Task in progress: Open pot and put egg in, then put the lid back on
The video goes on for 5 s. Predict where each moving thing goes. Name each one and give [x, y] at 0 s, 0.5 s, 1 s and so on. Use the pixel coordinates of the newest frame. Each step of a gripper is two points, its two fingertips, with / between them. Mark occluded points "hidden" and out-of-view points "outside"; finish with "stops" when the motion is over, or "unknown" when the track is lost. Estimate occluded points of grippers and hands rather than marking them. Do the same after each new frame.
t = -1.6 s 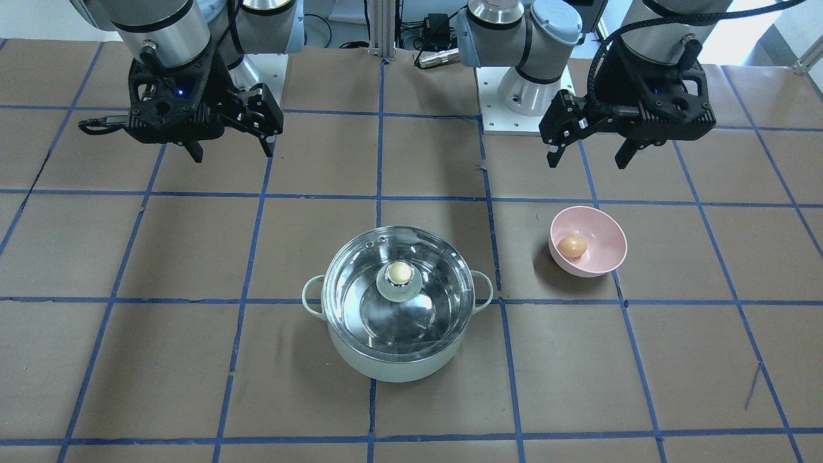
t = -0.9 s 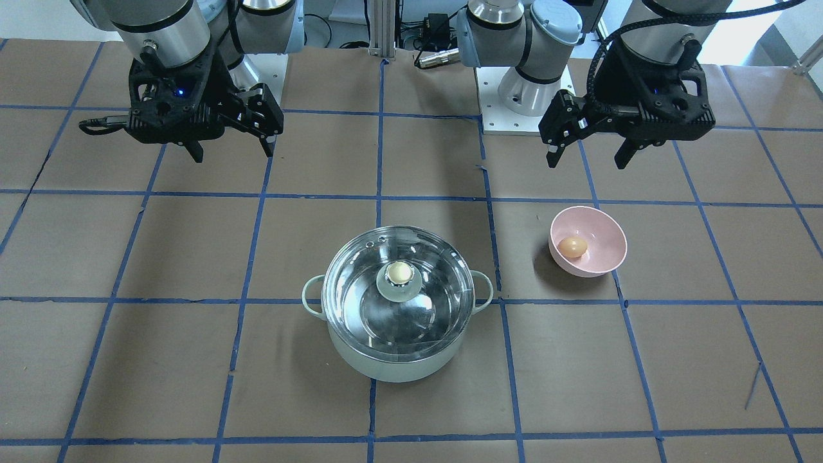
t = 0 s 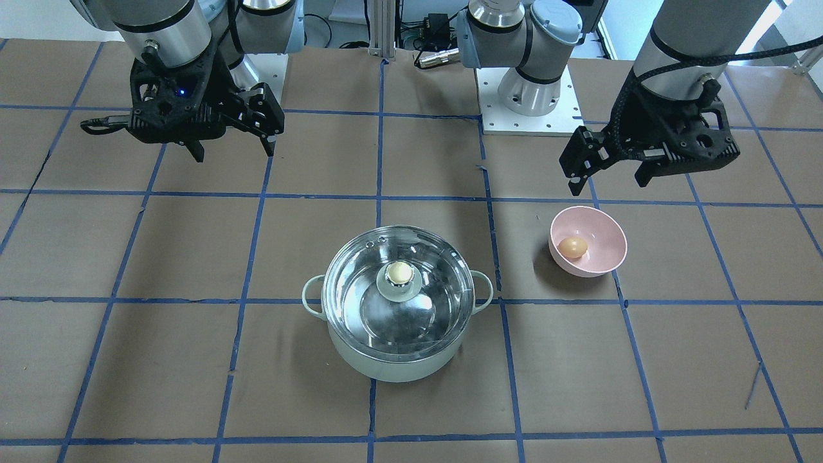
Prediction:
robot's left gripper: [635, 183]/[574, 191] [649, 210]/[591, 224] [668, 235]/[613, 254] [652, 240]/[608, 265] [633, 232]/[600, 263] [622, 217]/[596, 249] [605, 215]/[583, 246] [599, 212]/[582, 242] [595, 210]/[581, 242] [586, 210]/[578, 245] [589, 222]/[585, 258]
robot's right gripper: [268, 153]/[203, 157] [268, 153]/[203, 157] [268, 153]/[204, 157] [268, 154]/[204, 158] [269, 154]/[205, 158] [270, 153]/[205, 158] [270, 153]/[206, 158] [270, 155]/[207, 159] [270, 155]/[207, 159] [269, 158]/[205, 165] [288, 192]/[220, 203]

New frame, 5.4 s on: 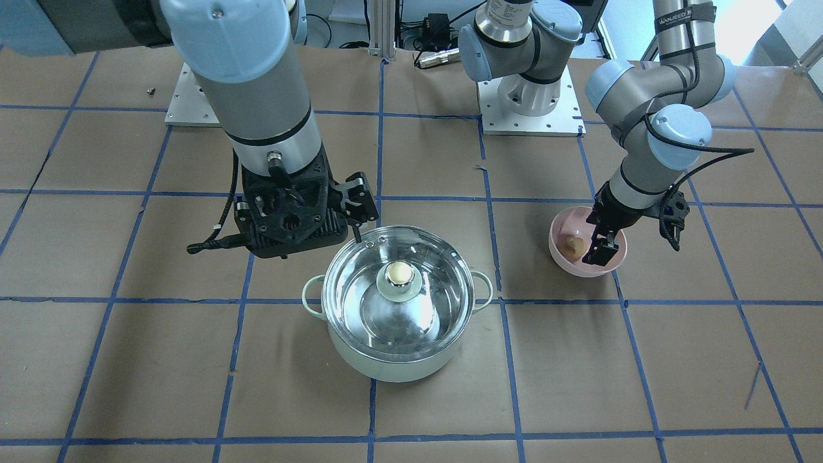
glass pot lid: [399, 292] [399, 292] [399, 292] [399, 292] [399, 292] [399, 292] [399, 292] [399, 292] [387, 283] [352, 254] [307, 220]
robot's right gripper: [355, 239]/[287, 252] [411, 254]/[349, 261] [427, 269]/[370, 274] [424, 271]/[371, 277] [425, 278]/[375, 284] [420, 283]/[371, 288] [414, 286]/[376, 290] [414, 285]/[378, 289] [412, 283]/[381, 287] [410, 261]/[377, 265] [305, 196]/[268, 197]

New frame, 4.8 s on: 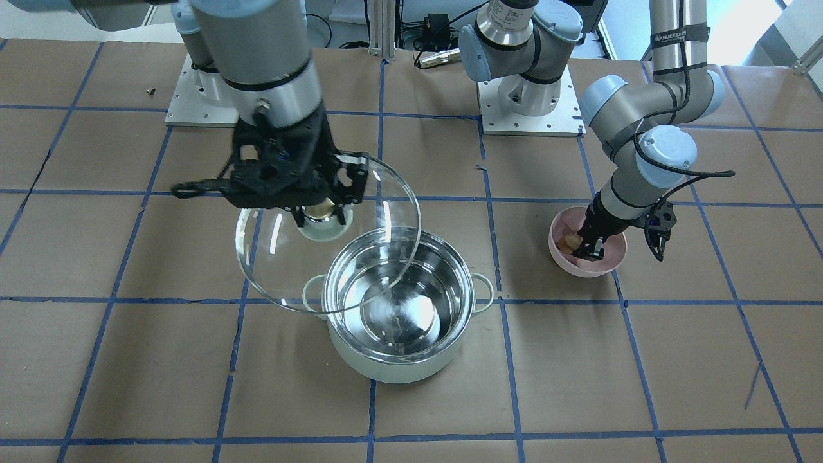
glass pot lid: [328, 234] [265, 191] [222, 161] stops
brown egg: [574, 243] [580, 245] [580, 247] [566, 246] [552, 246] [516, 266] [480, 285] [444, 305] stops
robot's left gripper: [580, 238]/[577, 256] [588, 242]/[586, 260] [592, 240]/[590, 258] [596, 235]/[592, 254] [567, 242]/[561, 262] [500, 263]/[493, 284] [458, 281]/[450, 302] [450, 280]/[440, 302] [462, 270]/[445, 298] [512, 231]/[488, 261] [572, 176]/[535, 204]
robot's right gripper: [348, 224]/[312, 226] [261, 171]/[225, 170] [230, 148]/[193, 149] stops

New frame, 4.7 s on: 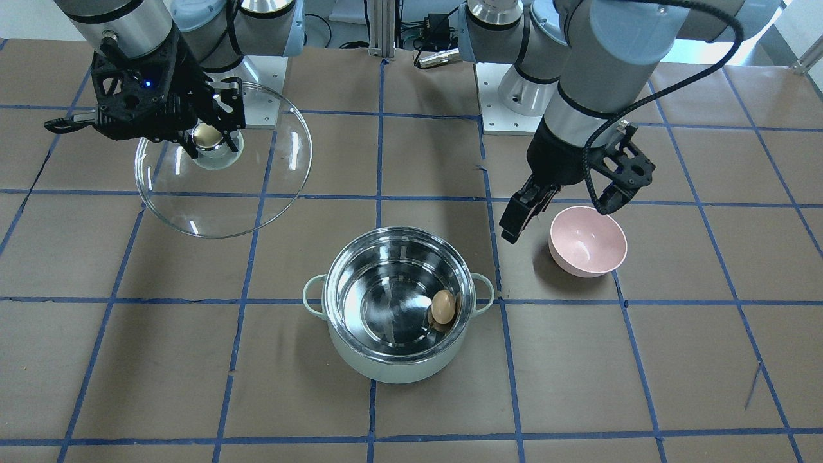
robot's left gripper: [536, 209]/[509, 238] [591, 159]/[547, 182] [618, 132]/[560, 144] [613, 138]/[552, 142] [606, 137]/[543, 133] [605, 133]/[542, 129] [624, 126]/[561, 129] [628, 130]/[564, 130] [627, 132]/[564, 131] [625, 134]/[563, 135] [635, 147]/[571, 149]

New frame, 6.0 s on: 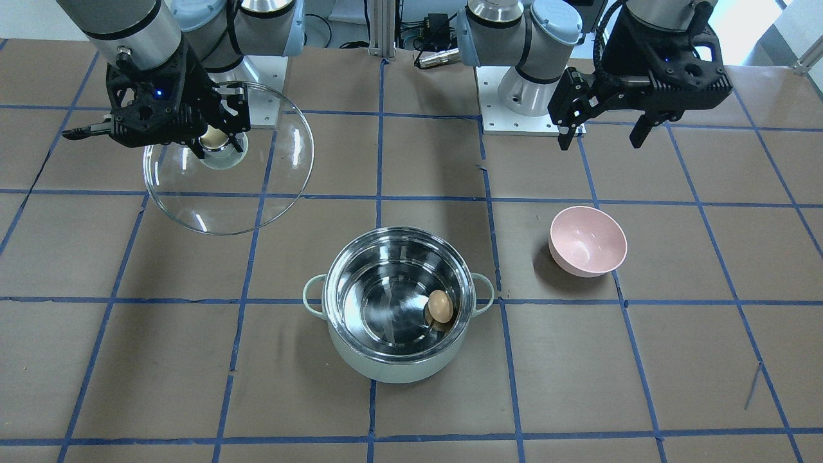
glass pot lid: [229, 158] [229, 158] [229, 158] [229, 158] [229, 158] [229, 158] [229, 158] [229, 159] [231, 166] [277, 204] [337, 253]
robot's right gripper: [238, 148]/[203, 153] [238, 148]/[204, 153] [238, 148]/[204, 153] [238, 148]/[204, 153] [239, 148]/[204, 153] [239, 148]/[205, 153] [238, 147]/[204, 153] [238, 147]/[204, 153] [241, 151]/[205, 157] [266, 180]/[229, 187] [354, 236]/[319, 246]

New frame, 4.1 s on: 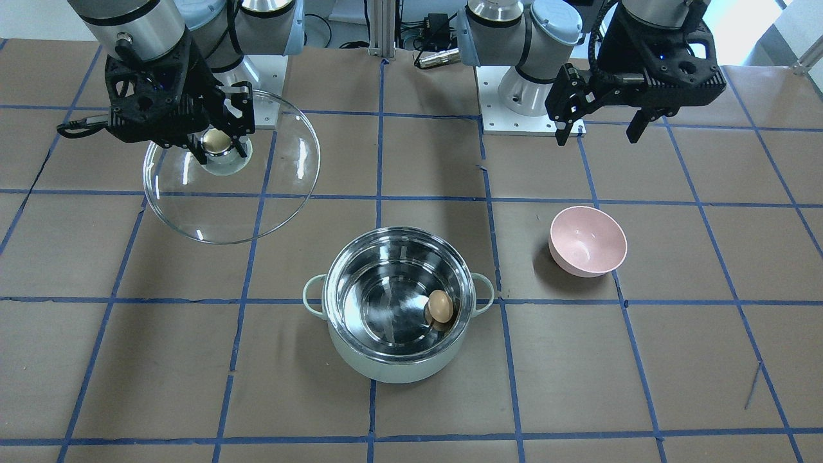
glass pot lid: [231, 167] [293, 217] [342, 256] [362, 270] [382, 283] [399, 295] stops
robot's right gripper: [242, 154]/[206, 159] [288, 197]/[251, 204] [369, 246]/[335, 255] [401, 267]/[369, 277] [410, 279]/[380, 289] [415, 286]/[386, 297] [414, 286]/[385, 296] [420, 281]/[375, 297] [417, 258]/[357, 278] [365, 280]/[301, 301] [286, 237]/[216, 252]

